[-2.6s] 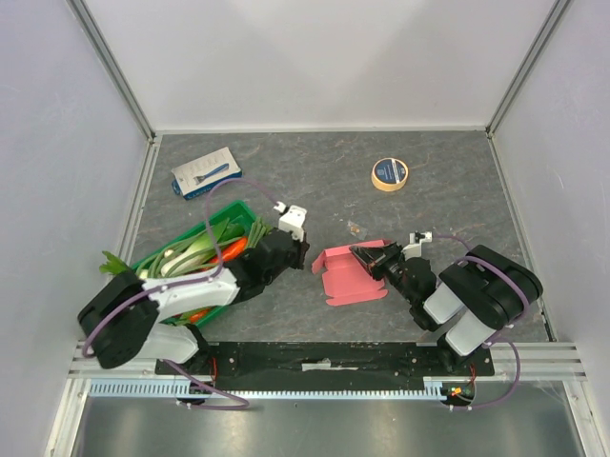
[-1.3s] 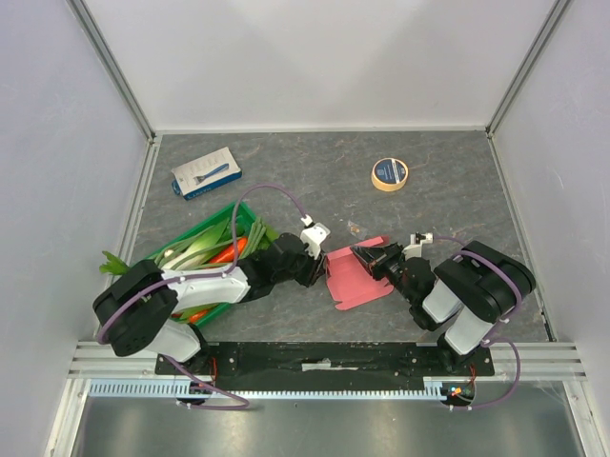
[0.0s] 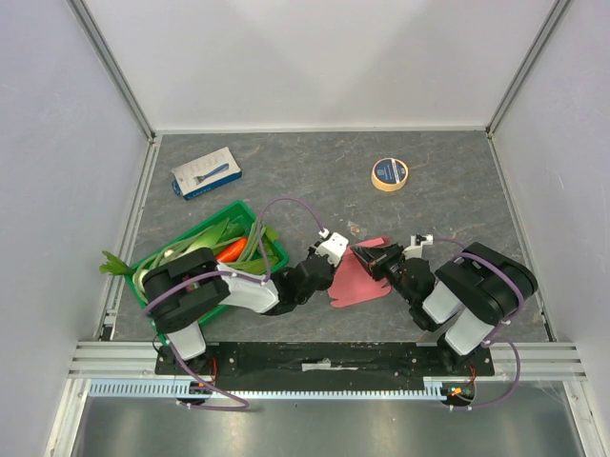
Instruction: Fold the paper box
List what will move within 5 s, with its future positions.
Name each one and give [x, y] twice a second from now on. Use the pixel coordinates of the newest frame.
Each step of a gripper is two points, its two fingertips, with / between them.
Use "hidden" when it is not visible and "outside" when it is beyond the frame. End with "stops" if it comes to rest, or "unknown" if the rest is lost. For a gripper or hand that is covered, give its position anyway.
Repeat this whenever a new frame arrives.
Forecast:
pink paper box: [358, 273] [355, 273] [352, 273] [349, 273] stops
robot's left gripper: [327, 256]/[334, 260] [327, 242]/[327, 242] [321, 245]/[328, 247] [296, 259]/[312, 267] [305, 234]/[318, 236] [313, 251]/[326, 253] [320, 248]/[325, 249] [315, 246]/[324, 248] [305, 248]/[318, 252] stops

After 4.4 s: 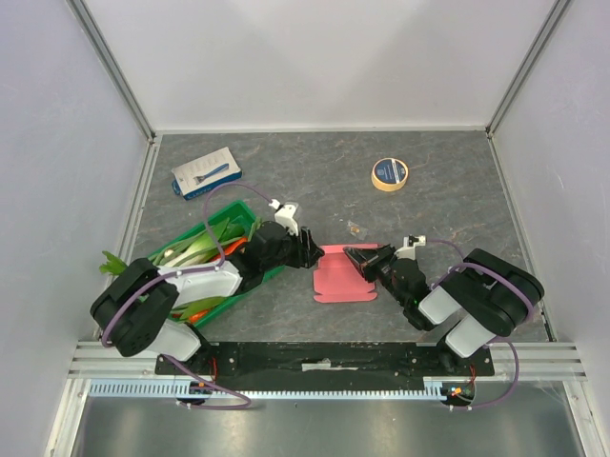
pink paper box: [346, 274] [344, 275] [349, 275] [350, 274] [350, 272] [341, 272] [335, 272] stops
robot's left gripper: [310, 248]/[322, 251] [305, 249]/[319, 254] [311, 243]/[323, 249] [344, 242]/[353, 250] [330, 240]/[342, 248] [307, 253]/[320, 258] [297, 262]/[309, 267] [309, 247]/[318, 252] [313, 247]/[318, 249] [313, 239]/[313, 239] [314, 239]/[314, 239]
robot's right gripper: [344, 250]/[344, 250] [342, 252]/[343, 255] [346, 242]/[362, 245] [383, 238]/[405, 241] [380, 266]/[393, 268] [364, 283]/[374, 285] [369, 255]/[386, 256] [374, 249]/[392, 249] [373, 248]/[390, 248] [360, 241]/[374, 240] [351, 250]/[364, 253]

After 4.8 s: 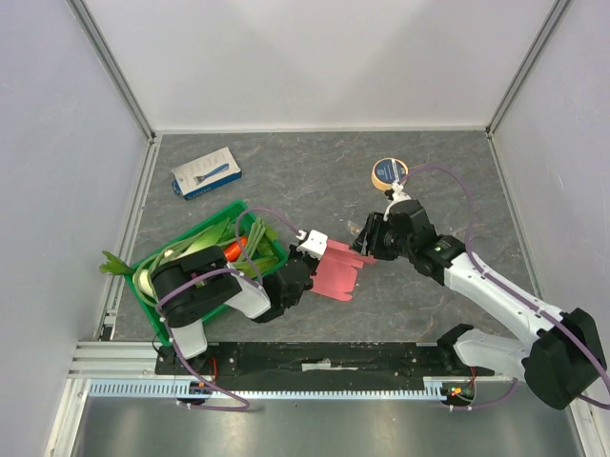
pink paper box: [335, 268] [335, 268] [335, 272] [335, 269] [335, 262] [335, 259] [335, 257] [335, 255] [334, 253] stops
robot's left gripper: [314, 239]/[314, 239] [314, 241]/[314, 241] [313, 243]/[313, 243] [315, 247]/[315, 247] [313, 233]/[313, 233] [310, 227]/[310, 227] [309, 223]/[309, 223] [308, 225]/[308, 225] stops
robot's right gripper: [351, 246]/[364, 248] [352, 253]/[364, 256] [350, 246]/[359, 249] [353, 246]/[364, 249] [355, 235]/[365, 237] [356, 231]/[365, 233] [354, 226]/[361, 229] [352, 228]/[360, 231] [355, 232]/[363, 234] [350, 228]/[354, 231] [347, 225]/[347, 225]

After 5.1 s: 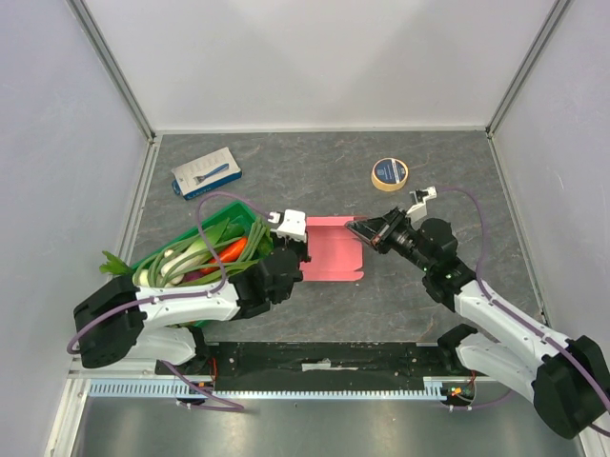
pink paper box: [332, 248] [330, 241] [329, 233] [328, 226] [330, 226] [331, 226] [333, 227] [334, 229] [336, 232] [338, 237] [334, 241]
robot's left gripper: [303, 223]/[303, 223] [308, 222]/[308, 222] [300, 216]/[300, 216] [298, 214]/[298, 214] [307, 213]/[307, 213] [307, 213]/[307, 213] [308, 213]/[308, 213] [307, 213]/[307, 213] [304, 213]/[304, 213] [303, 211]/[303, 211] [303, 208]/[303, 208]
robot's right gripper: [348, 224]/[348, 224] [356, 214]/[366, 216] [380, 225]/[390, 225] [381, 209]/[379, 212] [370, 211]/[365, 213] [361, 213]/[356, 216] [362, 211]/[357, 214] [354, 210]/[353, 212] [352, 212]/[352, 213] [355, 215]/[360, 216] [365, 229]/[379, 223]

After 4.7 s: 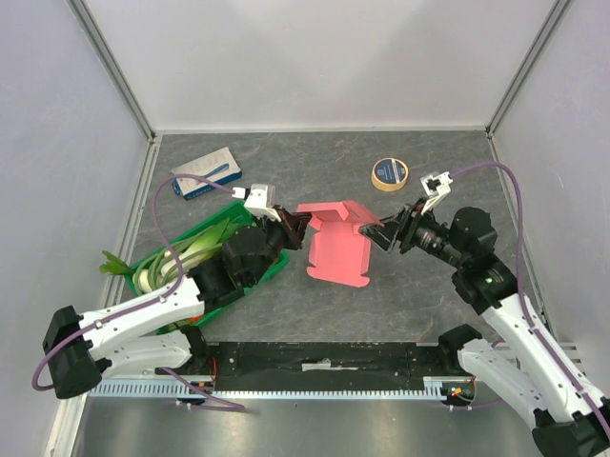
pink paper box: [339, 241] [329, 241] [319, 243] [313, 261] [311, 275] [309, 274] [307, 272] [306, 269] [310, 264] [317, 260] [320, 257]
robot's left gripper: [307, 212]/[307, 212] [297, 210]/[297, 210] [290, 216]/[290, 216] [297, 228]/[297, 228] [307, 239]/[307, 239] [310, 243]/[310, 243] [310, 241]/[310, 241] [304, 236]/[304, 236] [301, 233]/[301, 233] [301, 231]/[301, 231] [300, 227]/[300, 227]
robot's right gripper: [362, 227]/[373, 222] [354, 238]/[363, 240] [374, 223]/[394, 213] [361, 245]/[367, 230] [356, 261]/[357, 247] [346, 275]/[345, 258] [330, 273]/[333, 256] [319, 263]/[329, 249] [327, 254]/[337, 246] [334, 243]/[341, 238] [337, 238]/[347, 233]

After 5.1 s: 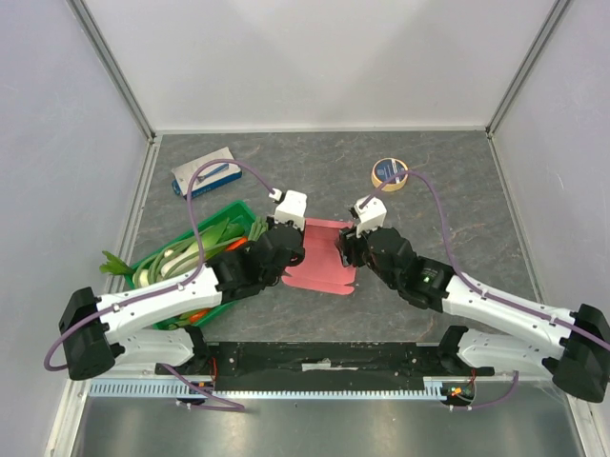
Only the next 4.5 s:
pink paper box: [320, 256] [319, 264] [318, 261] [316, 261] [315, 264] [310, 264] [310, 262] [318, 258] [320, 258] [326, 259]
robot's left gripper: [299, 226]/[299, 226] [300, 232]/[300, 232] [300, 232]/[300, 232] [300, 231]/[300, 231] [301, 232]/[301, 232] [295, 233]/[295, 233] [290, 232]/[290, 232] [292, 233]/[292, 233] [293, 237]/[293, 237] [303, 238]/[303, 238]
robot's right gripper: [337, 240]/[353, 232] [346, 249]/[367, 234] [370, 223]/[390, 211] [356, 253]/[362, 246] [344, 258]/[351, 247] [334, 254]/[343, 245] [334, 243]/[341, 239] [341, 234]/[344, 233] [344, 231]/[344, 231] [355, 227]/[355, 227]

